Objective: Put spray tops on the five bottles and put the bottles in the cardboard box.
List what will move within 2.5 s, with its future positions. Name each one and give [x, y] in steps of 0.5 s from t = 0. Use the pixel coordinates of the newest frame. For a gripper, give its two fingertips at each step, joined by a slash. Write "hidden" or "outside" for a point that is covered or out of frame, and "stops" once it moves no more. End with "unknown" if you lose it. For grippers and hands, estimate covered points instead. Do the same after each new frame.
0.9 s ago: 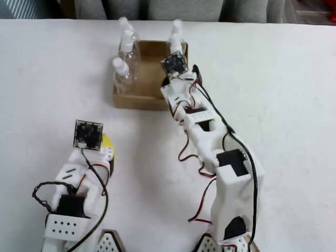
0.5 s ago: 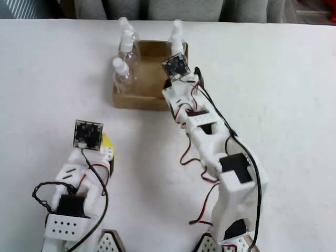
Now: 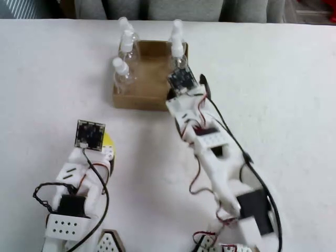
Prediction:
left gripper: [106, 132]/[102, 132] [106, 132]/[102, 132] [108, 134]/[105, 134] [106, 143]/[102, 143] [102, 153]/[98, 153] [98, 163]/[94, 163]
right gripper: [172, 88]/[202, 75] [198, 101]/[223, 99] [209, 127]/[234, 125] [210, 143]/[233, 141] [210, 158]/[229, 154] [209, 172]/[224, 167]

